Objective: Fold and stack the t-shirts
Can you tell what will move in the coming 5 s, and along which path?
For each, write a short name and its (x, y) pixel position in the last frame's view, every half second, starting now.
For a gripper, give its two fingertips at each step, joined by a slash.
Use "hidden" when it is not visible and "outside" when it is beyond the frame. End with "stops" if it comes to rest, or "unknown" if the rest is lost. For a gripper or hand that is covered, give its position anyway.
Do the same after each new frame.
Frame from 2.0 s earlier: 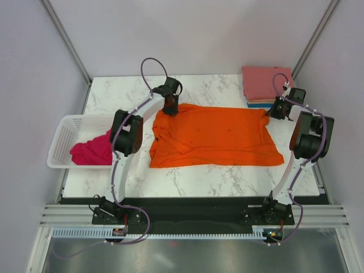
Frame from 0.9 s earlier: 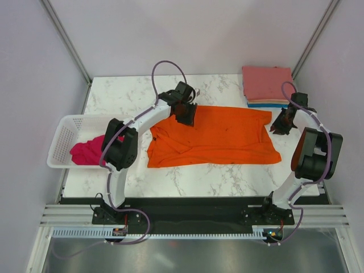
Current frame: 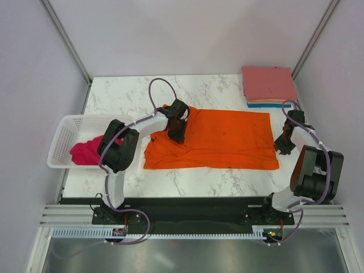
robot's left gripper: (180, 142)/(183, 142) (167, 135)/(173, 136) (161, 144)/(168, 146) (163, 144)/(166, 144) (164, 140)/(164, 140) (158, 136)/(163, 136) (145, 110)/(148, 109) (154, 123)/(154, 123) (154, 122)/(154, 122) (152, 123)/(152, 123) (150, 118)/(150, 118)
robot's right gripper: (278, 151)/(280, 153) (275, 142)/(278, 145) (269, 147)/(272, 151) (272, 149)/(272, 149) (273, 145)/(273, 145) (255, 139)/(259, 141) (179, 131)/(184, 128) (157, 136)/(162, 131) (159, 136)/(160, 135) (162, 129)/(162, 129) (162, 128)/(162, 128)

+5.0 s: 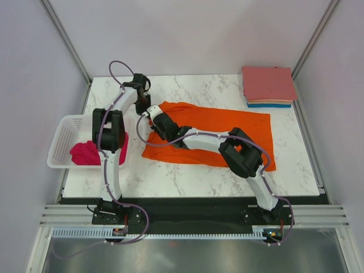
robot's left gripper: (150, 118)/(150, 118) (152, 112)/(152, 112) (154, 110)/(154, 110) (158, 117)/(159, 117) (158, 115)/(159, 115) (158, 114)/(159, 114) (158, 114)/(159, 114) (158, 114)/(160, 114) (154, 113)/(156, 112) (156, 135)/(157, 135) (156, 147)/(157, 147)
robot's right gripper: (163, 128)/(163, 128) (163, 126)/(165, 125) (163, 125)/(166, 123) (161, 127)/(165, 124) (162, 126)/(162, 126) (164, 124)/(164, 124) (167, 121)/(167, 121) (170, 120)/(172, 119) (174, 133)/(176, 131) (173, 145)/(176, 143) (176, 145)/(176, 145)

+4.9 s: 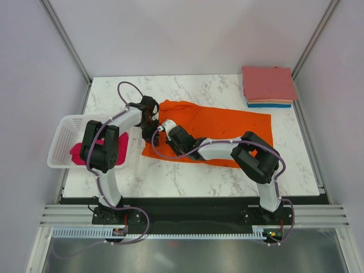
robot's left gripper: (157, 145)/(158, 145) (154, 149)/(155, 148) (153, 148)/(155, 148) (154, 139)/(156, 139) (168, 138)/(170, 138) (167, 138)/(169, 138) (166, 137)/(168, 137) (166, 135)/(166, 135) (166, 132)/(166, 132) (164, 141)/(166, 141) (159, 158)/(161, 158)
robot's right gripper: (175, 146)/(175, 146) (181, 139)/(181, 139) (187, 134)/(188, 133) (224, 125)/(228, 126) (258, 147)/(262, 149) (259, 152)/(261, 153) (264, 154)/(264, 154) (264, 150)/(264, 150) (263, 150)/(264, 150) (263, 154)/(266, 155) (264, 162)/(266, 164)

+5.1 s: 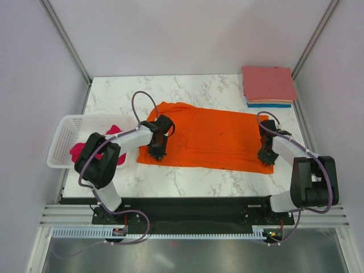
orange t-shirt: (206, 139) (210, 144) (210, 144) (209, 144) (209, 144) (209, 144) (209, 144) (209, 144) (209, 143) (209, 144) (210, 150)
robot's left gripper: (158, 159)/(160, 159) (161, 145)/(167, 145) (158, 109)/(165, 109) (157, 111)/(164, 112) (158, 111)/(164, 112) (163, 112)/(163, 112) (165, 109)/(165, 109) (165, 105)/(165, 105) (164, 105)/(164, 105) (156, 108)/(156, 108) (150, 133)/(150, 133)
robot's right gripper: (265, 163)/(267, 165) (269, 163)/(273, 166) (259, 132)/(268, 136) (254, 115)/(263, 119) (256, 116)/(265, 119) (265, 115)/(273, 120) (267, 114)/(273, 118) (267, 116)/(273, 120) (271, 119)/(271, 119) (278, 120)/(278, 120) (280, 133)/(280, 133)

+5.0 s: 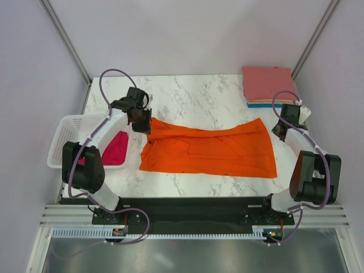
robot's left gripper: (150, 133)/(150, 133) (153, 140)/(153, 140) (154, 143)/(154, 143) (155, 143)/(155, 143) (155, 144)/(155, 144) (155, 137)/(155, 137) (152, 130)/(152, 130) (148, 130)/(148, 130) (147, 144)/(147, 144) (148, 148)/(148, 148) (150, 155)/(150, 155)
robot's right gripper: (280, 133)/(280, 133) (269, 122)/(272, 124) (261, 118)/(264, 121) (259, 119)/(261, 122) (260, 117)/(262, 121) (262, 120)/(262, 120) (267, 123)/(267, 123) (271, 133)/(271, 133) (271, 143)/(271, 143) (272, 144)/(272, 144) (272, 151)/(272, 151)

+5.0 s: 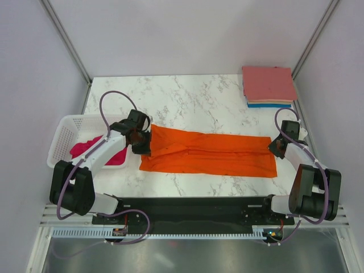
orange t-shirt: (208, 154) (209, 155) (209, 155) (209, 155) (208, 154) (219, 151) stops
robot's left gripper: (150, 154)/(150, 154) (151, 157)/(151, 157) (152, 159)/(152, 159) (155, 157)/(159, 157) (158, 132)/(161, 132) (160, 128)/(162, 127) (160, 128)/(162, 128) (160, 124)/(160, 124) (161, 129)/(161, 129) stops
robot's right gripper: (272, 151)/(272, 151) (273, 152)/(275, 153) (264, 142)/(266, 143) (263, 149)/(265, 150) (244, 146)/(245, 147) (258, 142)/(260, 143) (223, 132)/(229, 135) (181, 150)/(187, 153) (178, 151)/(183, 154) (186, 153)/(186, 153) (192, 158)/(192, 158)

